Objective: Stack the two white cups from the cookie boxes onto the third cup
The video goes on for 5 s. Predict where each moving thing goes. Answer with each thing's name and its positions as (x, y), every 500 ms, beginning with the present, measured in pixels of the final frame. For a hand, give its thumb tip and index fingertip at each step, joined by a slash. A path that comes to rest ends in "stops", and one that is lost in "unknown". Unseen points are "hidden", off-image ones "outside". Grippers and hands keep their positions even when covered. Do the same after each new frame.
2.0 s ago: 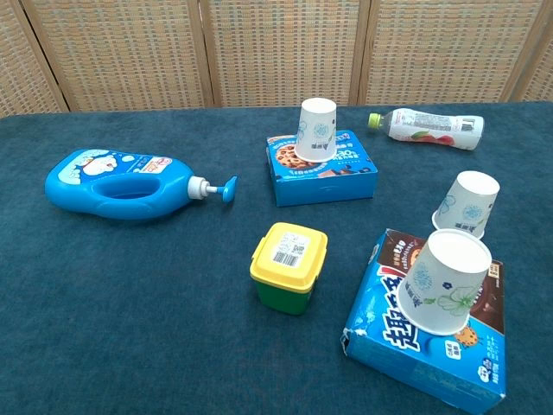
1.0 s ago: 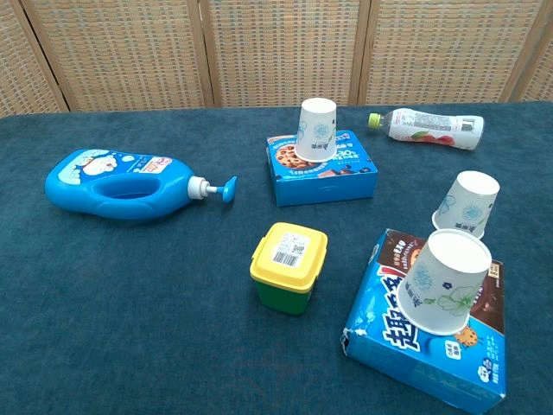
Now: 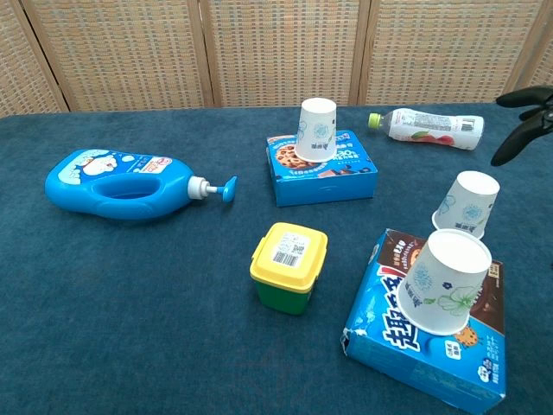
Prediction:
white paper cup with green flower: (444, 282) (444, 282) (444, 282) (444, 282) (445, 283) (447, 284) (447, 284) (448, 279) (448, 270) (454, 208) (477, 159)
black and silver robot hand: (551, 264)/(493, 164) (480, 280)/(430, 185) (457, 289)/(409, 201) (464, 299)/(418, 220) (458, 299)/(426, 237) (454, 297)/(426, 239) (455, 299)/(423, 239) (461, 298)/(425, 236) (463, 291)/(432, 233) (469, 227)/(440, 171) (487, 174)/(466, 125)

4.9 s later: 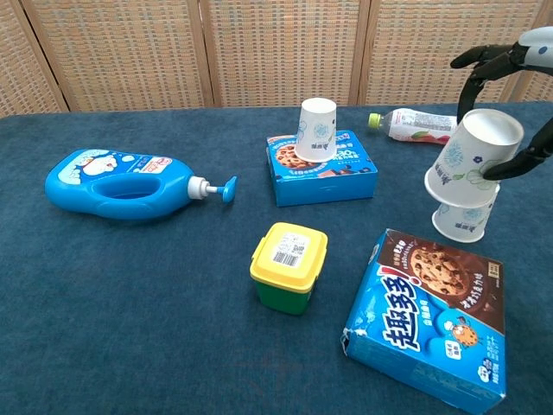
white paper cup with green flower: (473, 159) (493, 156) (490, 164) (473, 193) (468, 201) stops
white paper cup with blue flowers: (316, 131) (316, 131) (316, 131) (316, 131) (316, 131) (316, 131) (316, 131) (316, 131) (316, 131) (321, 137) (328, 124)
black and silver robot hand: (484, 176)/(461, 125) (500, 169)/(486, 124) (497, 175)/(485, 132) (495, 172)/(472, 117) (456, 153)/(430, 96) (401, 138)/(379, 86) (354, 126)/(337, 79) (332, 124)/(315, 79) (324, 135)/(308, 93) (322, 144)/(312, 106) (331, 131)/(320, 93)

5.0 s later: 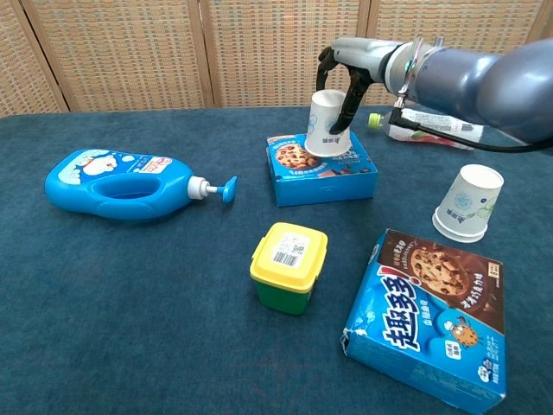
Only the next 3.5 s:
white paper cup with blue flowers: (328, 124) (397, 105) (474, 100) (485, 125) (488, 145) (492, 159) (473, 193) (472, 198)
black and silver robot hand: (331, 131)/(320, 93) (401, 114)/(388, 70) (478, 111)/(465, 62) (491, 136)/(479, 87) (494, 155)/(483, 108) (498, 169)/(486, 123) (510, 182)/(483, 122) (533, 176)/(499, 106)

